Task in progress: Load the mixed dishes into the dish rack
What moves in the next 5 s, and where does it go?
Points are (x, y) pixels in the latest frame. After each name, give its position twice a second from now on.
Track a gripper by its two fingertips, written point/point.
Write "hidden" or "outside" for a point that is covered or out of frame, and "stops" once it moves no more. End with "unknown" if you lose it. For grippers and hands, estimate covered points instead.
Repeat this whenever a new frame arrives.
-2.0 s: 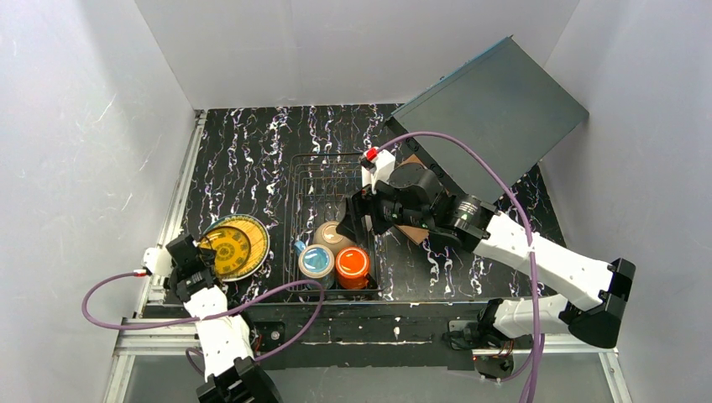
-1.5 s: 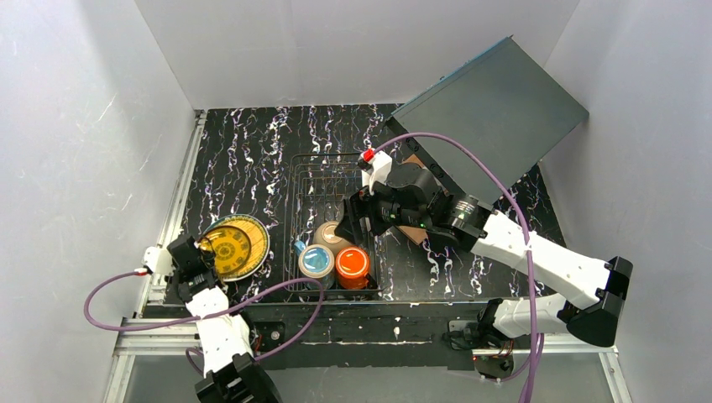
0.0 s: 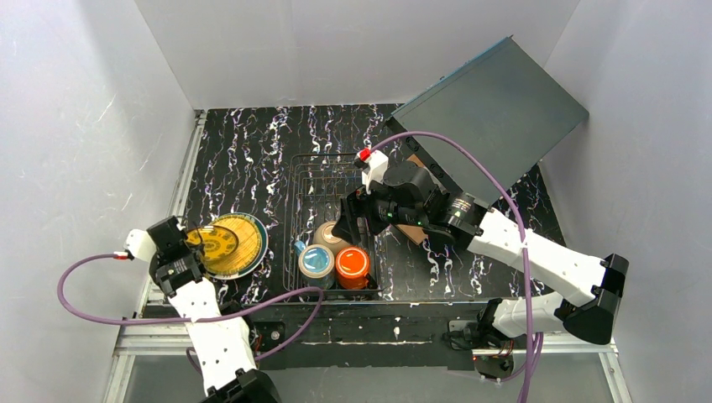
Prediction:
yellow patterned plate: (211, 244) (205, 228) (204, 192) (238, 185) (271, 179) (304, 173) (326, 169) hidden hidden (350, 185) (354, 190)
robot's left gripper: (189, 257)/(190, 257) (181, 242)/(181, 242) (181, 202)/(181, 202) (214, 165)/(214, 165) (243, 159)/(243, 159) (267, 171)/(267, 171) (269, 178)/(276, 174) (194, 157)/(229, 143) (182, 183)/(216, 166) (178, 190)/(209, 172) (181, 190)/(210, 170)
robot's right gripper: (332, 231)/(357, 213) (332, 231)/(357, 213) (325, 216)/(351, 198) (328, 182)/(355, 168) (319, 179)/(343, 175) (310, 172)/(328, 173) (323, 174)/(326, 174) (341, 169)/(345, 169) (345, 174)/(348, 173) (346, 180)/(349, 178) (355, 178)/(358, 176)

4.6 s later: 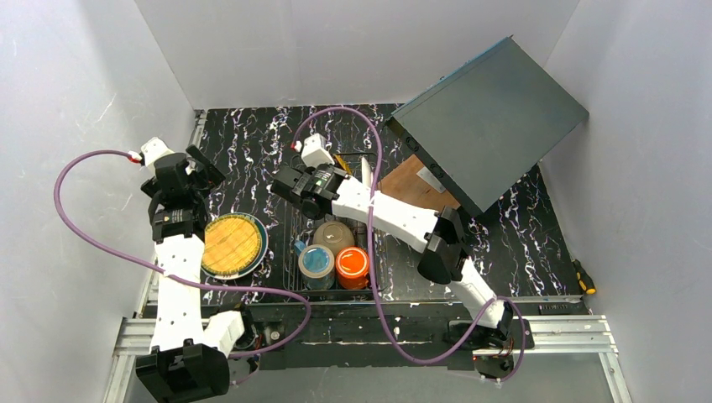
yellow patterned plate: (350, 185) (355, 191) (359, 197) (361, 200) stops
robot's left gripper: (181, 190)/(209, 170) (183, 190)/(211, 170) (184, 190)/(211, 170) (184, 189)/(212, 170) (190, 190)/(218, 171) (212, 199)/(239, 184) (235, 238)/(260, 226) (240, 248)/(262, 244) (245, 245)/(263, 242) (247, 247)/(261, 247) (249, 248)/(256, 248)
robot's right gripper: (353, 179)/(356, 178) (362, 181)/(365, 180) (359, 190)/(364, 188) (355, 194)/(363, 191) (322, 190)/(346, 180) (317, 214)/(349, 196) (328, 215)/(359, 197) (332, 219)/(363, 201) (334, 221)/(365, 202) stops

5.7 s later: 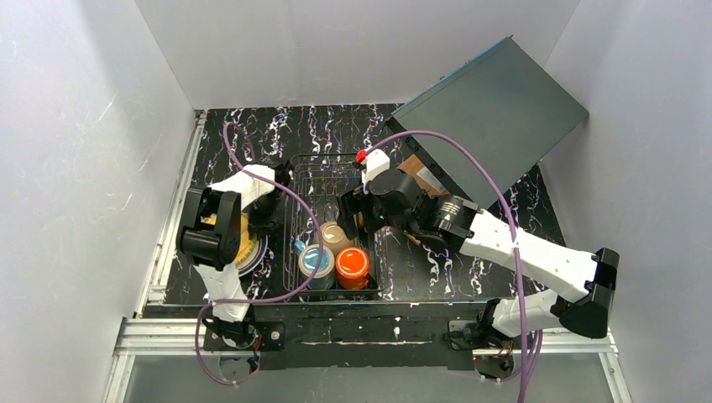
yellow woven-pattern plate: (226, 240) (233, 238) (235, 239) (235, 240) (236, 240) (237, 240) (238, 240) (241, 239) (244, 238) (251, 229) (263, 210)
robot's left gripper: (254, 238)/(257, 238) (264, 230)/(267, 230) (268, 236)/(271, 237) (265, 238)/(277, 238) (259, 232)/(278, 232) (258, 235)/(272, 234) (261, 233)/(270, 232) (263, 226)/(269, 225) (255, 218)/(255, 218) (239, 213)/(239, 213) (244, 186)/(245, 186)
robot's right gripper: (338, 220)/(369, 203) (339, 219)/(370, 202) (338, 219)/(369, 203) (338, 219)/(369, 203) (338, 220)/(369, 203) (337, 221)/(367, 205) (336, 222)/(366, 206) (336, 223)/(365, 207) (334, 225)/(364, 208) (327, 225)/(356, 208) (301, 240)/(328, 215)

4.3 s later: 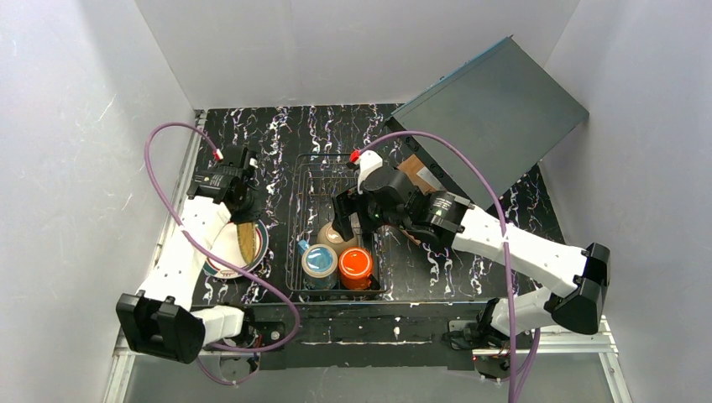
yellow woven-pattern plate: (246, 237) (258, 218) (269, 199) (280, 181) (283, 179) (286, 181) (314, 185) hidden hidden (350, 193) (351, 194)
robot's left gripper: (254, 218)/(254, 218) (234, 212)/(235, 212) (254, 180)/(255, 179) (282, 172)/(282, 172) (287, 178)/(287, 178) (287, 176)/(287, 176) (264, 180)/(287, 166) (191, 199)/(227, 183) (192, 212)/(228, 198) (187, 224)/(222, 211) (190, 224)/(224, 212)
robot's right gripper: (333, 225)/(363, 208) (321, 228)/(350, 209) (294, 240)/(321, 213) (282, 223)/(311, 193) (294, 198)/(309, 185) (306, 186)/(309, 183) (310, 190)/(313, 187) (343, 181)/(347, 180) (357, 184)/(361, 184) stops

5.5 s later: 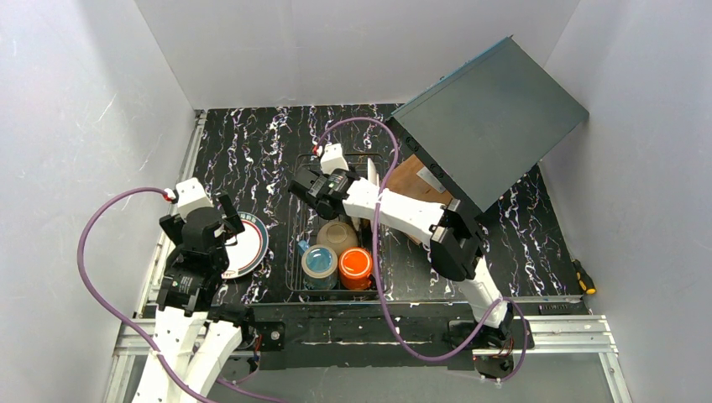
white plate with green rim: (233, 246) (233, 246) (233, 246) (233, 246) (233, 246) (233, 246) (233, 246) (232, 244) (232, 240) (231, 235) (229, 232)
robot's left gripper: (191, 224)/(225, 212) (193, 223)/(227, 212) (195, 222)/(229, 212) (198, 222)/(231, 212) (200, 221)/(233, 211) (214, 222)/(247, 216) (235, 218)/(265, 206) (245, 224)/(267, 212) (249, 228)/(261, 223) (251, 234)/(254, 232) (237, 210)/(237, 210)
robot's right gripper: (349, 196)/(363, 193) (348, 193)/(368, 188) (359, 185)/(366, 184) (350, 183)/(369, 177) (346, 188)/(370, 181) (355, 190)/(384, 182) (373, 193)/(405, 186) (391, 192)/(425, 187) (392, 192)/(425, 187) (389, 194)/(423, 188) (371, 204)/(402, 194)

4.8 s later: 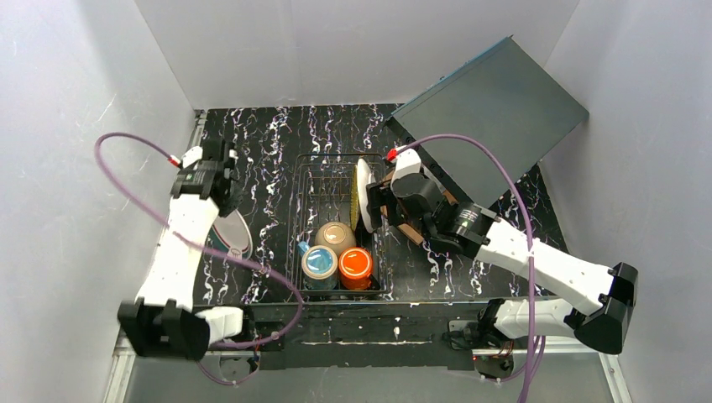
white plate with green rim: (230, 232) (228, 232) (244, 218) (261, 201) (270, 192) (276, 190) (279, 193) (292, 181) (313, 161) (326, 150) hidden
robot's left gripper: (233, 206)/(233, 206) (227, 207)/(227, 207) (239, 190)/(239, 190) (251, 175)/(251, 175) (262, 172)/(262, 172) (265, 175)/(265, 175) (267, 179)/(267, 179) (245, 192)/(258, 163) (191, 216)/(220, 194) (179, 224)/(212, 203) (177, 227)/(212, 206)
robot's right gripper: (368, 206)/(399, 195) (351, 210)/(380, 197) (314, 217)/(342, 197) (283, 231)/(308, 204) (281, 217)/(304, 195) (284, 205)/(297, 193) (294, 197)/(297, 195) (313, 185)/(316, 183) (339, 166)/(343, 164) (333, 168)/(337, 167) (346, 176)/(349, 175)

